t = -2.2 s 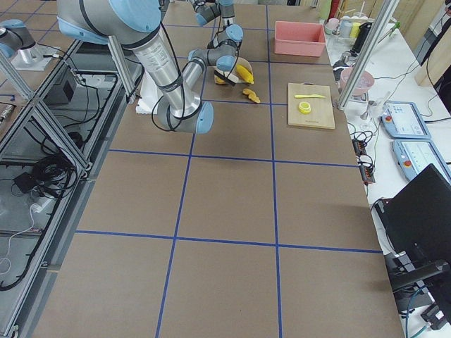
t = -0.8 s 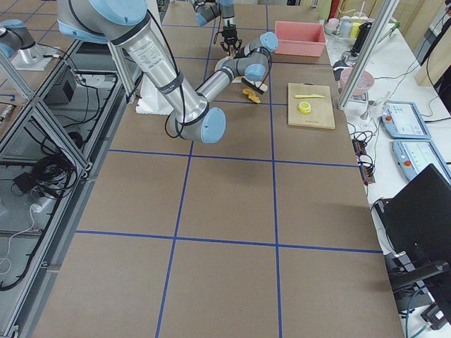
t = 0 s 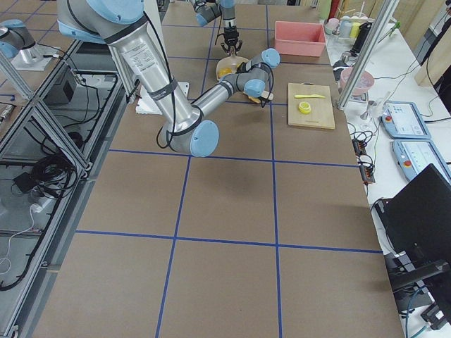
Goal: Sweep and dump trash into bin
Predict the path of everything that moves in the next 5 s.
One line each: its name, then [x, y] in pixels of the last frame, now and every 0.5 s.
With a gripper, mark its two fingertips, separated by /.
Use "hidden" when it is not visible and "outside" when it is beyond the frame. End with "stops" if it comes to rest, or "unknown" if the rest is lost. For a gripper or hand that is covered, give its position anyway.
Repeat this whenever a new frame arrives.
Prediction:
beige hand brush: [259, 94] [261, 90] [263, 85] [250, 95] [248, 101] [253, 104] [249, 97] [242, 89] [239, 85] [241, 91] [243, 96]
orange-brown toy potato: [225, 73] hidden hidden hidden hidden [230, 77] [232, 77] stops
tan toy ginger root: [252, 96] [252, 96] [252, 96] [252, 96] [251, 95] [251, 95] [249, 93] [247, 91] [246, 90] stops
robot's right gripper: [232, 79]/[231, 83] [234, 79]/[234, 84] [240, 85]/[241, 89] [225, 101]/[227, 104] [227, 109]/[229, 112] [233, 110]/[235, 113] [224, 103]/[226, 106] [220, 94]/[222, 97] [217, 86]/[219, 89] [223, 95]/[224, 98] [222, 99]/[223, 103]

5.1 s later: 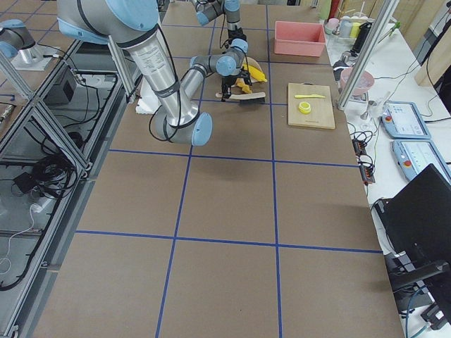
beige hand brush: [244, 97] [237, 89] [233, 82] [232, 78] [234, 79] [236, 83] [239, 87] [233, 80] [235, 77] [243, 79] [251, 83]
tan toy ginger root: [244, 87] [244, 83] [244, 80] [243, 80] [244, 81] [244, 81] [245, 80] [244, 72] [244, 68] stops
robot's right gripper: [222, 98]/[222, 101] [215, 87]/[215, 91] [210, 80]/[210, 83] [209, 76]/[209, 79] [215, 72]/[215, 76] [222, 82]/[223, 85] [217, 88]/[218, 91] [210, 80]/[210, 83] [212, 73]/[213, 76] [222, 74]/[222, 78] [227, 83]/[228, 87]

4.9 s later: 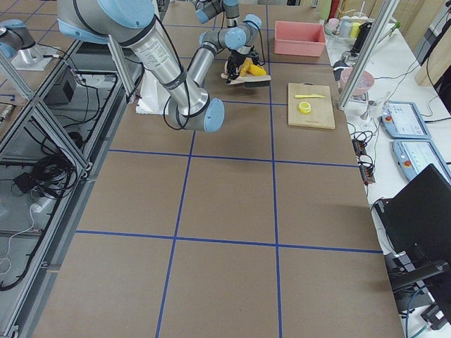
beige hand brush: [249, 80] [258, 107] [266, 135] [256, 161] [247, 187] [239, 198] [231, 201] [227, 204] [225, 205] stops
beige dustpan: [244, 66] [254, 56] [265, 46] [271, 37] [277, 28] [281, 23] [282, 20] [282, 15] [283, 13] stops
yellow toy corn cob: [256, 70] [266, 58] [275, 46] [283, 35] [290, 23] [293, 17] [292, 16] hidden hidden hidden hidden
orange-brown toy potato: [235, 70] [243, 61] [252, 51] [263, 39] [275, 28] hidden hidden hidden hidden [305, 37] [303, 38]
tan toy ginger root: [245, 67] [253, 58] [262, 49] [272, 38] [282, 27] hidden hidden hidden hidden hidden hidden
robot's left gripper: [240, 57]/[235, 58] [247, 51]/[242, 53] [258, 40]/[253, 42] [268, 27]/[264, 29] [266, 25]/[264, 27] [265, 24]/[264, 26] [265, 21]/[264, 23] [264, 15]/[264, 16] [265, 15]/[266, 15] [265, 14]/[268, 14] [267, 13]/[270, 12]
robot's right gripper: [226, 81]/[228, 84] [233, 103]/[234, 106] [240, 133]/[240, 137] [233, 171]/[232, 176] [219, 187]/[218, 193] [208, 193]/[207, 199] [202, 192]/[201, 198] [198, 196]/[197, 202] [196, 198]/[195, 204] [196, 199]/[195, 205] [196, 198]/[194, 209]

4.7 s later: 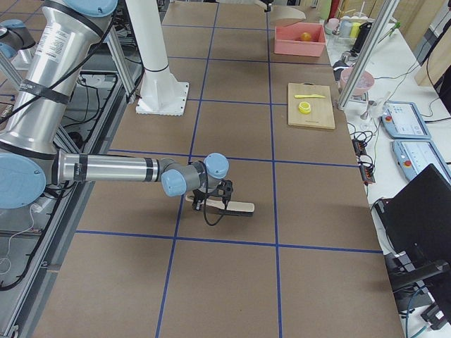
beige dustpan: [285, 14] [287, 13] [289, 12] [292, 11] [293, 10] [295, 10] [296, 10] [287, 23] [277, 36] [266, 49] [256, 61]
robot's left gripper: [266, 14]/[268, 13] [268, 12]/[271, 11] [271, 9]/[276, 8] [274, 8]/[278, 7] [274, 8]/[277, 6] [275, 8]/[276, 7] [278, 10]/[276, 10] [280, 16]/[276, 17] [277, 26]/[272, 27] [258, 52]/[253, 52] [250, 61]/[245, 62]
robot's right gripper: [196, 199]/[195, 205] [196, 198]/[194, 210] [199, 192]/[196, 210] [208, 198]/[207, 219] [222, 209]/[219, 232] [237, 209]/[232, 231] [242, 205]/[235, 227] [244, 205]/[237, 227] [246, 203]/[239, 226] [247, 201]/[241, 223] [247, 199]/[241, 222]

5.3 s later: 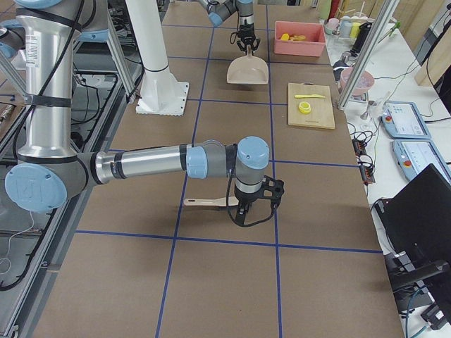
beige dustpan: [248, 69] [243, 72] [241, 75] [240, 77] stops
robot's left gripper: [252, 58]/[247, 59] [247, 61]/[242, 62] [244, 64]/[239, 64] [243, 67]/[238, 66] [245, 67]/[240, 67] [246, 67]/[241, 67] [245, 68]/[240, 68] [245, 69]/[240, 69] [246, 69]/[239, 69] [251, 64]/[238, 64] [260, 53]/[245, 56]

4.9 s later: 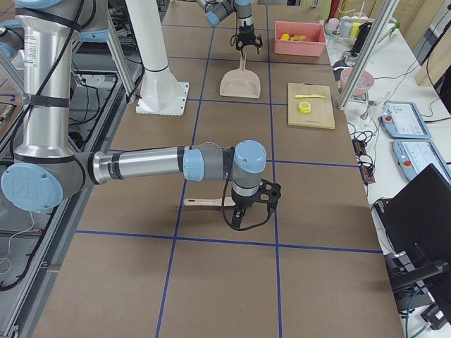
robot's left gripper: [258, 55]/[244, 57] [274, 35]/[260, 40] [281, 15]/[269, 22] outside outside outside outside stops
robot's right gripper: [244, 201]/[237, 224] [244, 202]/[237, 225] [244, 202]/[237, 225] [244, 202]/[237, 225] [244, 202]/[237, 225] [244, 201]/[237, 223] [244, 201]/[238, 223] [249, 199]/[244, 222] [252, 197]/[251, 221] stops

